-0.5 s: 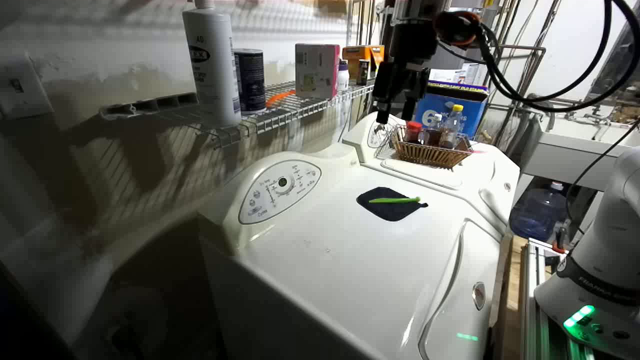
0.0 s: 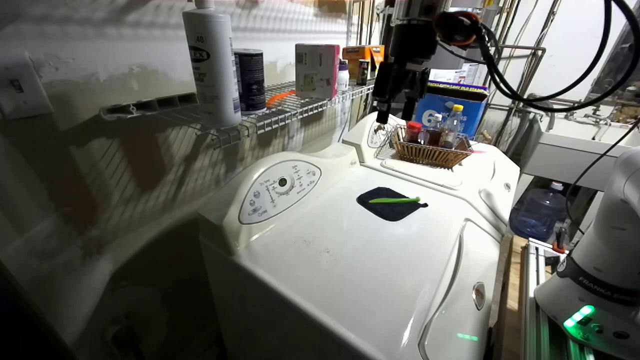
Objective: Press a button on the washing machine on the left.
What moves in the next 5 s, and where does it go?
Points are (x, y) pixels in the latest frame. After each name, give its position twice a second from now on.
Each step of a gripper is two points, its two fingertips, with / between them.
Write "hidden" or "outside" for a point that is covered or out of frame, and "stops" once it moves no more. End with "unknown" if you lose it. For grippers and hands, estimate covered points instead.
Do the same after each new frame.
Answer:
gripper: (405, 119)/(382, 122) (389, 137)/(365, 140) (365, 160)/(353, 162) (346, 173)/(345, 173) (337, 172)/(337, 172) (326, 173)/(326, 173) (325, 173)/(324, 173) (324, 174)/(324, 174) (323, 174)/(323, 174) (320, 175)/(319, 175) (317, 175)/(317, 175)

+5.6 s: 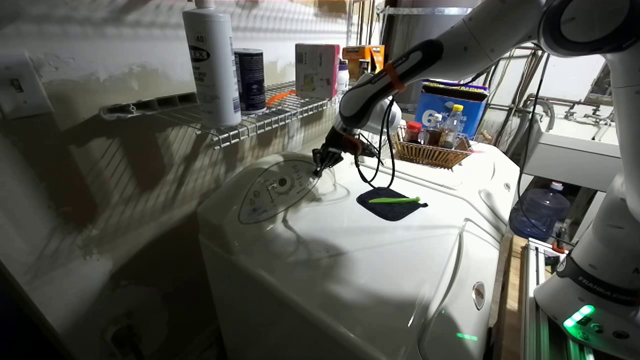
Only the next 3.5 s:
gripper: (317, 175)/(316, 175) (316, 175)/(316, 175) (315, 177)/(315, 177) (316, 175)/(316, 175) (313, 172)/(313, 172) (317, 176)/(312, 176) (333, 167)/(317, 166) (349, 145)/(331, 148)

